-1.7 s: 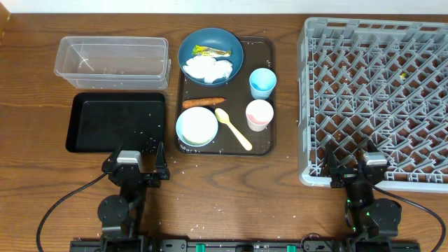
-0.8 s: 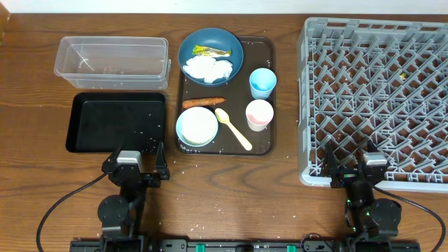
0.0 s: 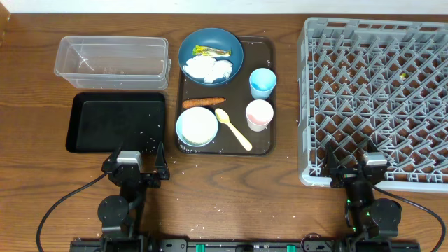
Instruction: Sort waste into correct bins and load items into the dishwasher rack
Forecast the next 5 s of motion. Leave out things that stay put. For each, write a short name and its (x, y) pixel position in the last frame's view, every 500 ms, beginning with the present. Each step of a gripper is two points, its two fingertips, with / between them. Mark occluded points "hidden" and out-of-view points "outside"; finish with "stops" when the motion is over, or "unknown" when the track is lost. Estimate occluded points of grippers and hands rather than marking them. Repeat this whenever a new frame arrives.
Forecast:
robot's left gripper: (125, 143)/(161, 144) (125, 143)/(161, 144) (125, 143)/(161, 144) (125, 143)/(161, 144) (129, 141)/(165, 144) (130, 115)/(168, 123) (176, 98)/(210, 105) (208, 123)/(237, 133) (212, 135)/(228, 140) (210, 131)/(222, 134) (209, 134)/(220, 137)
robot's right gripper: (328, 143)/(366, 141) (328, 143)/(366, 141) (328, 143)/(366, 141) (328, 143)/(366, 141) (332, 140)/(371, 140) (327, 139)/(367, 130) (324, 122)/(363, 112) (312, 122)/(348, 110) (313, 124)/(345, 113) stops

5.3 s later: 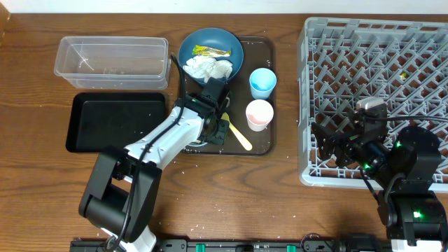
light blue bowl: (197, 127) (188, 127) (158, 115) (133, 114) (123, 104) (117, 104) (117, 104) (117, 103) (148, 115) (179, 127) (198, 133)
white rice: (199, 126) (195, 130) hidden (127, 122) (125, 128) (121, 129) stops
robot's left gripper: (213, 135)/(216, 136) (213, 132)/(213, 132) (170, 107)/(170, 107) (135, 104)/(135, 104) (116, 94)/(116, 94) (106, 93)/(106, 92) (104, 92)/(104, 91) (106, 91)/(105, 90) (183, 96)/(183, 95) (212, 134)/(213, 134) (208, 133)/(223, 136)

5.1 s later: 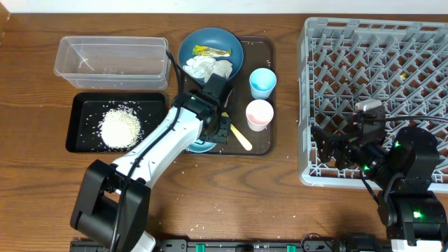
pink cup: (259, 115) (259, 115) (259, 115) (261, 118) (259, 112) (245, 92) (238, 80) (243, 82) (252, 83) (285, 82) (339, 97)
robot's left gripper: (206, 132)/(225, 135) (227, 95)/(253, 100) (239, 110)/(252, 112) (246, 111)/(251, 112) (248, 114)/(249, 114) (228, 82)/(229, 82) (226, 80)/(226, 80) (238, 87)/(238, 87) (238, 87)/(238, 86) (233, 87)/(236, 83) (213, 89)/(220, 86)
robot's right gripper: (312, 127)/(343, 117) (312, 128)/(343, 118) (311, 130)/(343, 119) (312, 130)/(343, 119) (311, 129)/(344, 118) (307, 99)/(334, 86) (269, 106)/(280, 78) (241, 102)/(253, 77) (244, 94)/(252, 78) (294, 80)/(304, 74) (335, 95)/(350, 97)

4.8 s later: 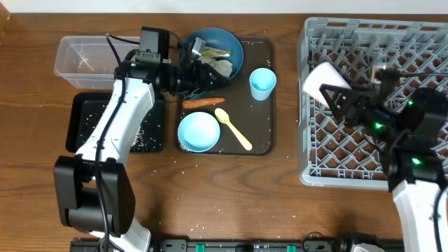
pink cup: (326, 85) (351, 113) (341, 134) (332, 139) (325, 142) stops
light blue cup: (262, 83) (262, 83) (262, 83) (262, 83) (262, 83) (262, 83) (263, 86) (262, 88) (243, 78) (234, 70) (265, 75)
robot's left gripper: (223, 86)/(228, 82) (197, 96)/(206, 92) (188, 97)/(197, 94) (188, 98)/(197, 94) (204, 87)/(219, 85) (238, 65)/(259, 68) (243, 82)/(254, 83) (255, 92)/(256, 92) (223, 72)/(223, 72) (222, 74)/(222, 74) (228, 78)/(228, 77)
robot's right gripper: (323, 87)/(335, 85) (350, 117)/(370, 121) (331, 130)/(349, 133) (323, 133)/(342, 135) (315, 125)/(350, 129) (319, 113)/(355, 117) (319, 113)/(355, 117) (317, 111)/(352, 115) (269, 81)/(293, 72) (232, 89)/(248, 66) (229, 86)/(240, 68)

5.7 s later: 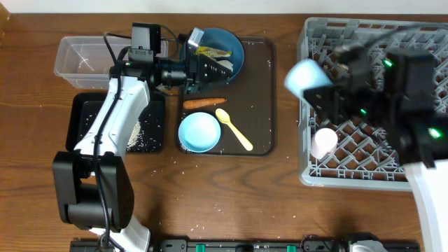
light blue cup: (309, 82) (363, 118) (375, 135) (367, 139) stops
dark blue plate: (211, 57) (211, 57) (211, 57) (211, 57) (211, 57) (211, 57) (211, 57) (211, 57) (213, 59) (215, 61) (217, 64)
yellow-green wrapper: (212, 51) (212, 51) (212, 51) (212, 51) (212, 51) (212, 51) (212, 51) (212, 51) (214, 53) (216, 55) (219, 58)
robot's left gripper: (227, 77)/(230, 73) (195, 98)/(206, 93) (184, 100)/(195, 96) (183, 101)/(195, 96) (185, 101)/(197, 97) (189, 105)/(202, 102) (183, 107)/(195, 104) (158, 95)/(171, 91) (149, 95)/(163, 92) stops
robot's right gripper: (310, 95)/(331, 90) (374, 126)/(398, 136) (364, 129)/(385, 138) (352, 127)/(386, 141) (337, 81)/(371, 89) (275, 63)/(304, 61) (247, 50)/(270, 52) (232, 63)/(251, 66) (235, 64)/(254, 68) (236, 71)/(252, 75) (236, 79)/(252, 83)

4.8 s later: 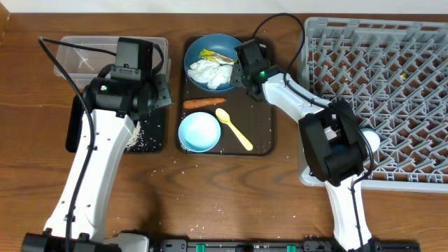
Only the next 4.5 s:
dark blue plate: (216, 63) (219, 66) (222, 69) (225, 71) stops
yellow-green wrapper: (217, 57) (221, 60) (225, 64) (228, 67) hidden (228, 67) (228, 67) (226, 67) (192, 57) (139, 42)
crumpled white napkin: (203, 71) (206, 73) (209, 76) (212, 78) (212, 78) (212, 78) (213, 78) (214, 74) (183, 67) (129, 56)
crumpled white napkin: (221, 77) (223, 80) (225, 84) (227, 86) (227, 86) (227, 86) (226, 88) (224, 88) (225, 87) (227, 85)
robot's left gripper: (148, 96)/(162, 92) (148, 96)/(162, 92) (160, 81)/(179, 78) (200, 62)/(228, 66) (209, 66)/(237, 69) (207, 76)/(235, 69) (215, 78)/(225, 75) (221, 76)/(222, 76) (199, 47)/(200, 46) (130, 45)/(131, 44)
robot's right gripper: (235, 74)/(252, 77) (238, 89)/(255, 92) (238, 90)/(261, 93) (320, 53)/(359, 64) (324, 68)/(365, 78) (324, 73)/(365, 82) stops

